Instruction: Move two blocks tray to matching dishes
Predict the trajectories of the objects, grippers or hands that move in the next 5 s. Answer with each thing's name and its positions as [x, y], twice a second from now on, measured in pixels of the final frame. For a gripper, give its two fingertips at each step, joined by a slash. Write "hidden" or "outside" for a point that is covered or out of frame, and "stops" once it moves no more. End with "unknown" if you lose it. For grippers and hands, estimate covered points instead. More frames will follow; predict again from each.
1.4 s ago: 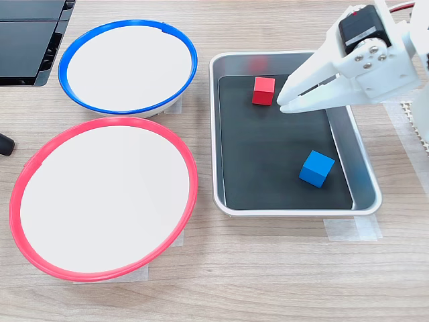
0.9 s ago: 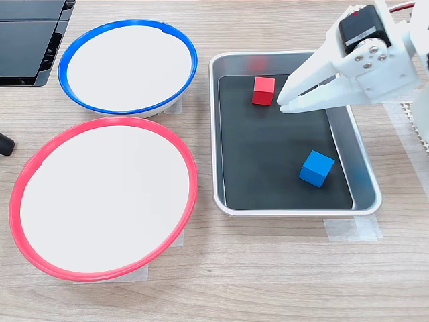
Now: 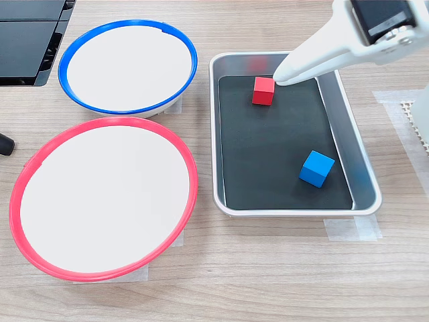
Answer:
blue cube: [316, 169] [316, 169] [311, 159] [214, 92] [141, 69] [133, 79] stops
red cube: [263, 91] [263, 91] [263, 91] [263, 91] [263, 91] [263, 91] [263, 91] [255, 86] [157, 118] [116, 194] [99, 225]
gripper: [283, 72]/[282, 71] [330, 146]/[313, 164] [322, 167]/[317, 176] [212, 74]/[204, 77] [149, 54]/[126, 58] [245, 45]/[245, 46] [262, 77]/[255, 93] [265, 86]/[262, 93] [152, 118]/[142, 121] [114, 156]/[98, 162] [225, 52]/[225, 52]

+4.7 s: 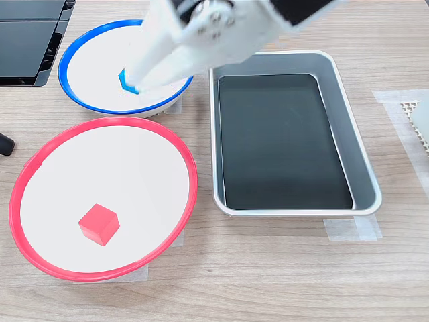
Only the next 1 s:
gripper: [134, 87]/[133, 86] [267, 83]/[267, 83] [289, 102]/[289, 102]

